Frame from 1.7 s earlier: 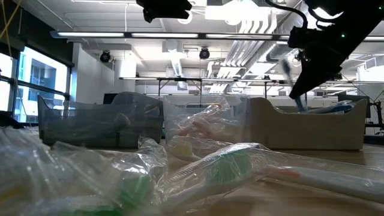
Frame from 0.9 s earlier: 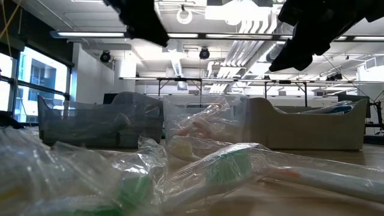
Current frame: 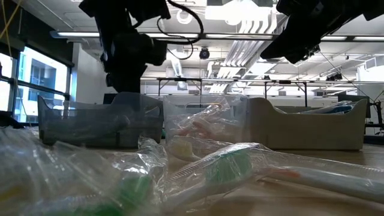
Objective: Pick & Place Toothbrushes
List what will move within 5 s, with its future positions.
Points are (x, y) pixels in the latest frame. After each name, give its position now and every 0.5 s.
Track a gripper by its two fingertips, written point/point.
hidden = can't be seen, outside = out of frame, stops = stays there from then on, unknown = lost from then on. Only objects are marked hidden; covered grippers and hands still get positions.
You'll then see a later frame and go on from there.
gray translucent bin: (101, 122) (104, 122) (114, 122) (120, 122) stops
robot's left gripper: (137, 111)/(137, 111) (161, 113)/(162, 113) (171, 115)/(171, 115) (175, 114)/(175, 114) (167, 88)/(167, 88) (113, 77)/(113, 77) (79, 78)/(79, 78) (54, 95)/(54, 95) (58, 108)/(58, 108) (57, 114)/(57, 114) (60, 116)/(69, 117)
robot's right gripper: (261, 56)/(261, 56) (264, 60)/(264, 60) (276, 86)/(276, 86) (271, 90)/(271, 90) (269, 85)/(269, 85) (265, 80)/(265, 80) stops

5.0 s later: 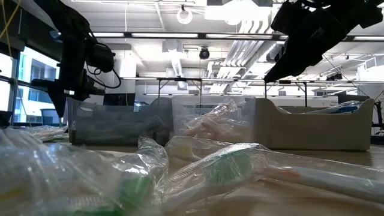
wrapped orange and white toothbrush: (46, 132) (46, 132) (42, 133) (42, 133) (42, 133) (42, 133) (42, 133) (42, 133) (37, 131) (30, 128) (28, 126)
robot's left gripper: (60, 116)/(70, 117) (52, 128)/(63, 130) (43, 134)/(53, 135) (58, 127)/(68, 127) (56, 126)/(61, 127) (55, 126)/(60, 127) (55, 126)/(60, 127) (56, 126)/(61, 127) (56, 126)/(61, 127) (48, 134)/(53, 135) (55, 135)/(55, 135)

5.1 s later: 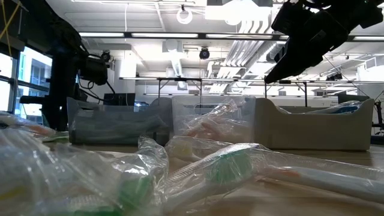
wrapped orange and white toothbrush: (28, 126) (78, 99) (129, 72) (171, 64) (202, 83) (198, 99) (198, 111) (200, 116) stops
robot's left gripper: (56, 134)/(57, 134) (93, 108)/(94, 108) (162, 67)/(162, 66) (194, 43)/(195, 43) (219, 61)/(219, 60) (211, 82)/(212, 81) (206, 87)/(211, 83) (202, 85)/(211, 80) (185, 57)/(190, 54) (163, 61)/(166, 57) (148, 34)/(148, 26)

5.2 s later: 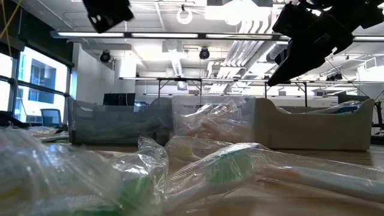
wrapped blue toothbrush: hidden hidden hidden hidden hidden (37, 158) (43, 157) (50, 100) (82, 37) (125, 0) (161, 14)
robot's left gripper: (130, 17)/(127, 7) (97, 2)/outside (99, 5)/outside (47, 48)/(27, 40) (3, 138)/outside outside outside (7, 106)/(4, 106) (82, 26)/(81, 25) outside (170, 16)/(170, 15)
robot's right gripper: (268, 84)/(268, 84) (268, 84)/(268, 84) (263, 78)/(263, 78) (262, 76)/(261, 76) (261, 76)/(261, 76) (262, 76)/(262, 76) (261, 76)/(261, 76) (262, 76)/(262, 76) (263, 76)/(263, 76) (256, 67)/(256, 67) (247, 50)/(247, 50)

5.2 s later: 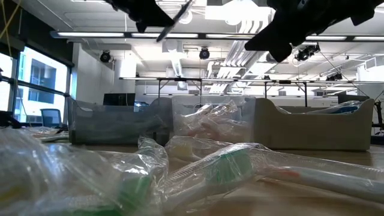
wrapped blue toothbrush: (176, 20) (195, 33) (208, 31) (209, 30) (209, 28) (208, 31) (208, 31) (208, 29) stops
robot's left gripper: (174, 25)/(174, 25) (189, 42)/(189, 42) (202, 41)/(202, 40) (203, 37)/(203, 37) (203, 38)/(203, 37) (203, 38)/(203, 37) (199, 39)/(199, 39) (203, 36)/(203, 35) stops
robot's right gripper: (245, 47)/(245, 47) (237, 32)/(237, 32) (237, 31)/(237, 31) (237, 33)/(237, 33) (237, 33)/(237, 33) (236, 30)/(236, 35) (235, 25)/(235, 34) (233, 26)/(234, 33) (228, 15)/(229, 23) (211, 17)/(212, 25) (223, 18)/(223, 26)

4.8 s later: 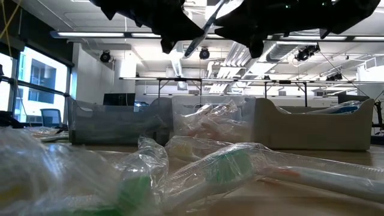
wrapped blue toothbrush: (206, 27) (207, 28) (207, 29) (206, 29) (207, 29) (206, 29) (206, 29) (207, 31) (208, 34) (208, 35) (210, 41)
robot's left gripper: (203, 38)/(203, 37) (203, 38)/(203, 37) (203, 38)/(203, 37) (203, 38)/(203, 37) (203, 38)/(203, 37) (203, 38)/(203, 37) (203, 38)/(203, 37) (202, 39)/(203, 37) (203, 42)/(204, 37) (203, 47)/(204, 39) (196, 30)/(196, 23)
robot's right gripper: (214, 21)/(215, 29) (234, 9)/(233, 19) (215, 17)/(216, 34) outside/(213, 20) outside/(214, 13) outside/(214, 10) (214, 3)/(214, 7) (213, 6)/(213, 7) (213, 8)/(213, 9) (213, 11)/(213, 12) (213, 14)/(213, 14)

